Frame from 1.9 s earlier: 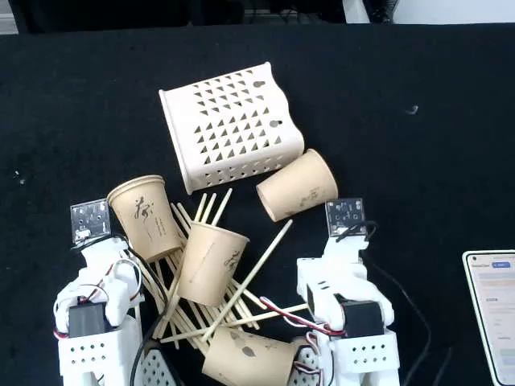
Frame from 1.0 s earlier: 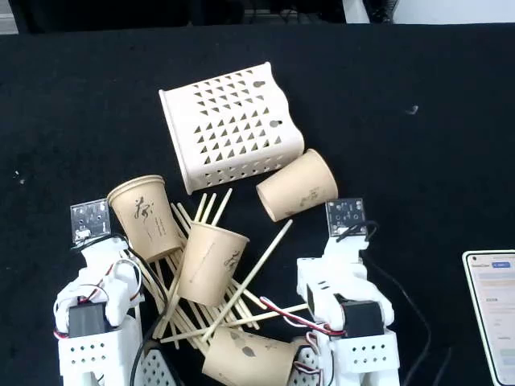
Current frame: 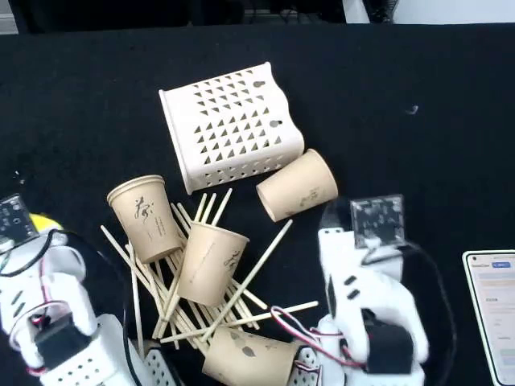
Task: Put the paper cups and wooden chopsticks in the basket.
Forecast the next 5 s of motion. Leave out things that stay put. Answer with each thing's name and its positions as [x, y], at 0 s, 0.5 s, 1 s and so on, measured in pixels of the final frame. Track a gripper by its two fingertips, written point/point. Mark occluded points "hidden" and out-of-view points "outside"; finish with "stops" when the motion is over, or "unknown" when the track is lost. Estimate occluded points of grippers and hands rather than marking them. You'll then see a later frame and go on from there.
beige plastic basket: [231, 127] [231, 127] [226, 125] [213, 119] [201, 113] [141, 111] [142, 110] [142, 110] [142, 111] [155, 110] [161, 111]
left gripper: [36, 219]/[47, 219] [50, 181]/[61, 181] [67, 151]/[78, 150] [90, 133]/[101, 131] [113, 116]/[124, 112] [95, 122]/[105, 117] [72, 105]/[83, 96] [110, 113]/[128, 102] [127, 130]/[146, 117] [130, 136]/[148, 127] [127, 128]/[147, 118]
right gripper: [332, 204]/[343, 201] [352, 153]/[377, 150] [356, 129]/[389, 126] [338, 145]/[365, 144] [320, 161]/[341, 162] [312, 167]/[332, 169] [312, 168]/[331, 169] stops

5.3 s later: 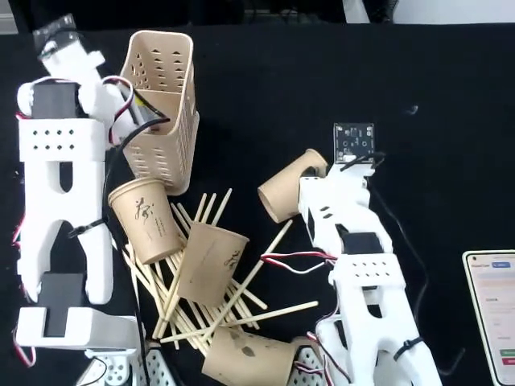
beige plastic basket: [159, 113] [160, 114] [214, 146] [213, 146] stops
brown paper cup: [298, 187] [298, 187] [309, 201] [315, 203] [322, 206] [327, 208] [327, 211] [327, 214] [356, 176] [345, 122] [279, 90]
brown paper cup: [211, 263] [211, 263] [218, 275] stops
three wooden chopsticks: [186, 265] [186, 265] [191, 280] stops
left gripper: [122, 121]/[145, 108] [122, 159]/[153, 130] [150, 142]/[163, 135] [123, 159]/[134, 152] [96, 176]/[106, 168] [75, 191]/[85, 183] [79, 199]/[89, 192] [84, 207]/[93, 201] stops
right gripper: [309, 170]/[328, 171] [309, 170]/[328, 171] [309, 170]/[328, 171] [322, 167]/[340, 166] [334, 164]/[352, 162] [344, 164]/[360, 160] [340, 180]/[350, 171] [336, 195]/[340, 182] [355, 175]/[360, 165] [345, 129]/[353, 123] [287, 95]/[297, 91]

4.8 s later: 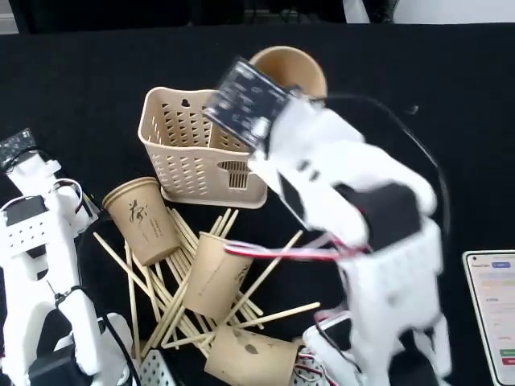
brown paper cup: [286, 88] [270, 92] [254, 97] [245, 109] [241, 127] stops
brown paper cup: [218, 275] [218, 275] [218, 275] [218, 275] [218, 275] [215, 278] [212, 282] [210, 280] [216, 253] [251, 228] [330, 227]
brown paper cup: [252, 359] [252, 359] [252, 359] [252, 359] [252, 359] [252, 359] [252, 359] [251, 359] [245, 363] stops
wooden chopstick: [241, 326] [241, 326] [241, 326] [241, 326] [241, 326] [241, 326] [240, 327] [240, 328] [241, 333] stops
three wooden chopsticks: [191, 280] [191, 280] [191, 280] [191, 280] [191, 280] [189, 281] [187, 282] [184, 282] [176, 274] [171, 269] [171, 269]
left gripper: [85, 211]/[95, 204] [80, 212]/[90, 206] [75, 213]/[84, 207] stops
right gripper: [295, 93]/[304, 90] [276, 98]/[286, 93] [258, 103]/[267, 95] [255, 106]/[268, 89] [261, 108]/[281, 76] [249, 159]/[267, 130] [232, 222]/[248, 200] [221, 268]/[233, 253] [233, 250]/[241, 240] [270, 229]/[276, 221] [345, 221]/[351, 213]

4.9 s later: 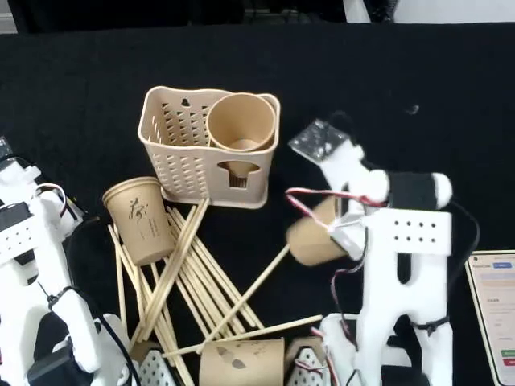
brown paper cup: [328, 229] [337, 217] [366, 147] [286, 88] [262, 95] [248, 110] [241, 126] stops
left gripper: [72, 214]/[82, 207] [72, 214]/[82, 207] [72, 214]/[82, 207] [72, 214]/[82, 207] [72, 214]/[82, 207] [72, 214]/[82, 207] [72, 214]/[82, 207] [72, 214]/[82, 207] [71, 213]/[81, 207] [58, 216]/[68, 210] [63, 214]/[73, 207]
right gripper: [344, 224]/[351, 216] [345, 212]/[352, 204] [372, 138]/[380, 130] [283, 85]/[292, 79] [262, 98]/[271, 92] [248, 107]/[261, 96] [240, 129]/[268, 103] [273, 242]/[287, 216] [278, 320]/[273, 297] [266, 356]/[248, 333] [271, 358]/[254, 334]

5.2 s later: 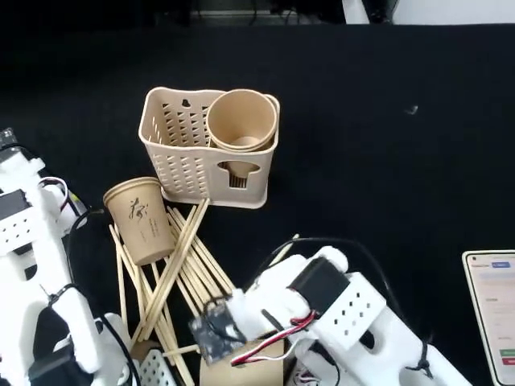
brown paper cup: [242, 365] [241, 366] [240, 368] [256, 330] [284, 265] [299, 194] [260, 98] [223, 85] [237, 95] [241, 121] [241, 121]
left gripper: [72, 211]/[82, 204] [61, 213]/[71, 206] [50, 215]/[59, 208] [45, 215]/[54, 209] [44, 214]/[54, 208] [46, 215]/[55, 208] [56, 219]/[66, 212] [56, 219]/[66, 212] [56, 219]/[66, 212] [56, 219]/[66, 212] [37, 183]/[47, 175]
right gripper: [278, 352]/[262, 328] [271, 358]/[259, 339] [264, 364]/[255, 351] [278, 327]/[275, 318] [306, 263]/[311, 255] [322, 190]/[334, 183] [293, 79]/[307, 74] [248, 66]/[261, 61] [261, 84]/[273, 79] [280, 79]/[320, 74] [323, 135]/[354, 130]

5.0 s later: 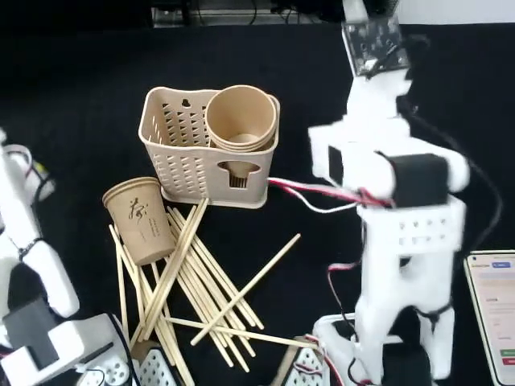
double-rimmed brown paper cup: [140, 220] [140, 220] [143, 228] [155, 258] [159, 258] [159, 259] [163, 260] [167, 259] [167, 264] [175, 274] [188, 294]
wooden chopstick: [245, 289] [245, 289] [245, 289] [245, 289] [245, 289] [245, 289] [246, 290] [250, 295] [250, 296] [256, 305] [266, 321]
wooden chopstick: [242, 334] [242, 334] [242, 334] [241, 334] [241, 335] [241, 335] [241, 336] [241, 336] [241, 337] [238, 339] [234, 343]
three wooden chopsticks: [171, 269] [171, 269] [177, 273] [199, 289] [201, 294] [201, 294] [202, 295] [204, 297] [206, 300] [214, 317] [229, 348]
left gripper: [37, 183]/[47, 175] [84, 154]/[96, 151] [100, 192]/[113, 187] [115, 234]/[134, 225] [127, 242]/[143, 247] [133, 240]/[142, 253] [141, 239]/[148, 254] [141, 239]/[144, 252] [131, 240]/[138, 242] [142, 243]/[154, 236] [166, 257]/[179, 253]
right gripper: [323, 135]/[354, 130] [319, 205]/[341, 203] [319, 208]/[341, 205] stops

